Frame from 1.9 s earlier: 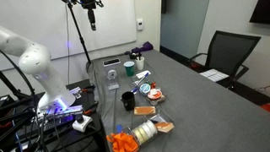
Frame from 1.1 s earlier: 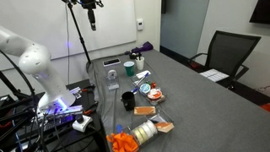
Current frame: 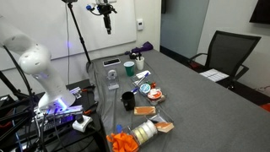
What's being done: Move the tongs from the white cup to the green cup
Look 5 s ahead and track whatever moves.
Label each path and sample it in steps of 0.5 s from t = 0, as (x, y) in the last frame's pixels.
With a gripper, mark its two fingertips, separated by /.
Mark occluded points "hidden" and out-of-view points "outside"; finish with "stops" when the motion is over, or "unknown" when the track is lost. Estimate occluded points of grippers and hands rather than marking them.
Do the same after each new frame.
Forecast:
gripper: (109, 34)/(110, 30) (119, 33)/(118, 29) (125, 34)/(127, 28) (126, 33)/(128, 27) (129, 36)/(132, 30) (133, 47)/(137, 41) (131, 51)/(136, 46) (131, 52)/(136, 47) (132, 56)/(136, 51) (132, 60)/(137, 55) (134, 61)/(137, 58)

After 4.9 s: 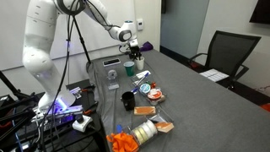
black tongs: (139, 60) (139, 60) (139, 60) (140, 60) (140, 60) (139, 55) (135, 50) (132, 51) (128, 54) (129, 58) (131, 63)
gripper: (134, 61)/(137, 57) (136, 61)/(138, 59) (138, 59)/(138, 59) (138, 59)/(138, 59) (138, 59)/(138, 58) (137, 55)/(137, 54) (133, 48)/(133, 47) (127, 49)/(127, 49) (124, 50)/(125, 49) (126, 54)/(127, 54) (129, 59)/(129, 58)

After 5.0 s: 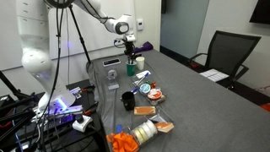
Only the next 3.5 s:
gripper: (129, 59)/(129, 58) (131, 61)/(131, 60) (132, 62)/(132, 62) (132, 62)/(132, 62) (130, 64)/(131, 64) (130, 64)/(130, 64) (127, 66)/(129, 65) (127, 64)/(130, 63)

